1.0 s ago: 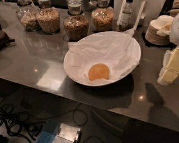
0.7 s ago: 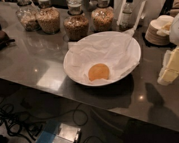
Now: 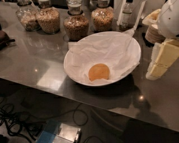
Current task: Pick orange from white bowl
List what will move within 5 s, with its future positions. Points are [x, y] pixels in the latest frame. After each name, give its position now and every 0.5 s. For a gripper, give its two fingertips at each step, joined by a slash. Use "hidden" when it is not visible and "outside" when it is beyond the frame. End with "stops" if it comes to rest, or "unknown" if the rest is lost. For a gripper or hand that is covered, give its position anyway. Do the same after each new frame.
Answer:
robot gripper: [151, 78]/[144, 22] [127, 68]/[116, 7] [105, 58]/[98, 1] [95, 55]/[85, 1] [91, 55]/[81, 6] [91, 58]/[83, 13] [93, 62]/[87, 21] [95, 71]/[91, 36] [98, 77]/[96, 46] [101, 81]/[100, 52] [101, 82]/[100, 53]

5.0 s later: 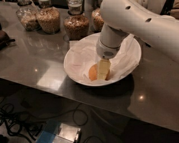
orange: [99, 73] [99, 73] [99, 73] [99, 72] [99, 72] [97, 70] [96, 67] [98, 62] [106, 51] [118, 46] [126, 44]
robot gripper: [101, 82]/[100, 53] [99, 82]/[98, 54] [98, 82]/[97, 54] [98, 82]/[98, 58] [97, 81]/[98, 61] [97, 79]/[97, 60] [96, 76]/[96, 58] [99, 71]/[98, 53] [107, 61]/[105, 42] [119, 59]/[115, 35] [128, 59]/[121, 30]

